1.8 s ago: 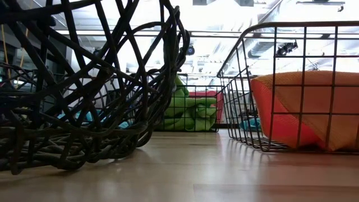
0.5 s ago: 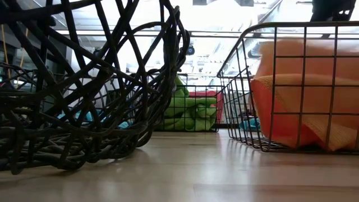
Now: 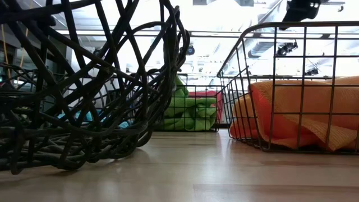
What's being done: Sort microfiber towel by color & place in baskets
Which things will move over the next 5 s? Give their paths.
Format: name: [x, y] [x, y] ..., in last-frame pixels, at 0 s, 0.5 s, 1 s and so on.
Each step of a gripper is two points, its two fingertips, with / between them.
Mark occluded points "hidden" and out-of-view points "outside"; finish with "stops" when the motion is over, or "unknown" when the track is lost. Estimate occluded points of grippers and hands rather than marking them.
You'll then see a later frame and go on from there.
dark woven basket: [70, 84] [70, 84] [70, 84] [73, 83] [75, 84] [78, 84] [80, 84] [81, 84] [83, 84] [85, 83] [87, 83]
robot's left gripper: outside [108, 49]/[122, 50] [97, 86]/[110, 88] [90, 98]/[103, 99] [79, 97]/[94, 100] [83, 108]/[95, 108] [97, 110]/[110, 109] [94, 98]/[107, 96] [96, 111]/[109, 109] [88, 101]/[101, 101] [73, 115]/[87, 114]
robot's right gripper: [285, 0]/[282, 29] [257, 22]/[260, 38] [247, 34]/[260, 48] [252, 46]/[263, 55] [252, 49]/[262, 56] [250, 48]/[261, 56] [247, 46]/[259, 55] stops

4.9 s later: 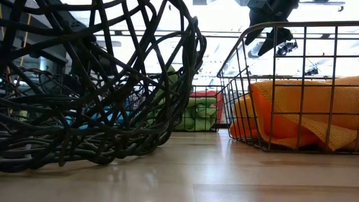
orange towel: hidden hidden [93, 125] [94, 122] [97, 118] [99, 114] [100, 113] [100, 113] [100, 113] [100, 113] [102, 111]
blue towel: [91, 120] [91, 120] [86, 104] [84, 101] [84, 108] [85, 115] stops
robot's left gripper: [71, 110]/[86, 110] [73, 122]/[85, 120] [85, 89]/[85, 89] [100, 46]/[100, 46] [105, 25]/[106, 24] [103, 31]/[106, 27] [105, 58]/[106, 57] [106, 78]/[114, 77] [106, 100]/[115, 99] [104, 106]/[113, 107] [108, 107]/[108, 107]
robot's right gripper: [246, 45]/[259, 55] [246, 45]/[259, 55] [246, 45]/[259, 55] [246, 45]/[259, 55] [243, 41]/[256, 53] [240, 39]/[255, 53] [237, 37]/[254, 52] [237, 36]/[253, 52] stops

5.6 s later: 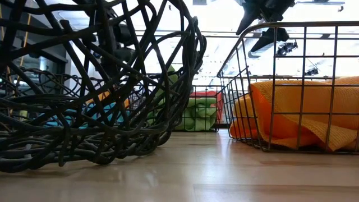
orange towel: [108, 105] [124, 62] [146, 14] [200, 28] [254, 41] [309, 55] [304, 90] stops
robot's left gripper: [119, 80]/[119, 80] [130, 14]/[130, 14] outside outside outside outside outside [125, 48]/[133, 41] [92, 85]/[99, 83] [98, 90]/[103, 88] [100, 90]/[106, 87]
robot's right gripper: [238, 36]/[252, 51] [238, 36]/[251, 51] [250, 15]/[258, 32] [265, 6]/[272, 24] outside/[272, 17] outside/[271, 19] [270, 7]/[276, 26] [264, 41]/[275, 57] [231, 42]/[246, 62] stops

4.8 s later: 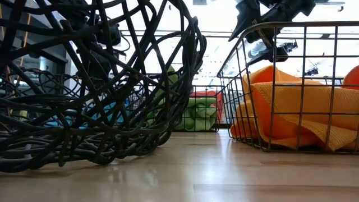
blue towel: [85, 117] [85, 117] [85, 117] [87, 115] [89, 87] [94, 20] [84, 21] [73, 22] [70, 52] [67, 81] [65, 104]
robot's left gripper: [103, 89]/[110, 87] [99, 90]/[106, 87] [99, 98]/[103, 97] [104, 111]/[106, 111] [109, 71]/[109, 71] outside outside outside outside outside [126, 17]/[133, 9]
robot's right gripper: [230, 42]/[246, 65] [231, 41]/[246, 64] [226, 34]/[239, 59] [225, 34]/[238, 58] [224, 32]/[236, 57] [211, 5]/[215, 30] outside/[223, 12] outside/[228, 0] outside outside/[229, 21] [252, 92]/[272, 98]

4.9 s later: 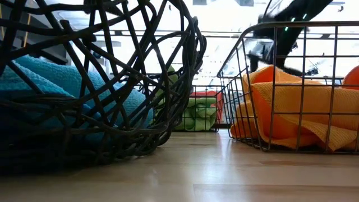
blue towel: hidden hidden hidden [205, 8] [141, 14] [109, 34] [97, 45] [90, 53] stops
robot's left gripper: [126, 9]/outside [120, 26]/[129, 20] outside outside outside outside outside outside outside outside outside
robot's right gripper: [249, 81]/[268, 89] [262, 121]/[283, 123] [261, 121]/[263, 121] [224, 9]/[225, 10] outside outside outside outside outside outside outside

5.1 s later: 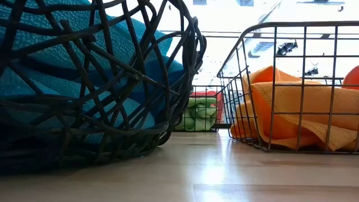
dark woven basket: [87, 83] [87, 83] [87, 83] [87, 83] [88, 83] [91, 83] [94, 82] stops
blue towel: [66, 110] [66, 110] [66, 110] [66, 110] [67, 110] [70, 111] [73, 112] stops
blue towel: [90, 55] [90, 55] [90, 55] [90, 55] [90, 56] [91, 57] [93, 59] [93, 59] [93, 61] [93, 64] [93, 67]
blue towel: hidden hidden hidden hidden hidden hidden hidden [130, 2] [125, 17] [96, 27] [83, 34]

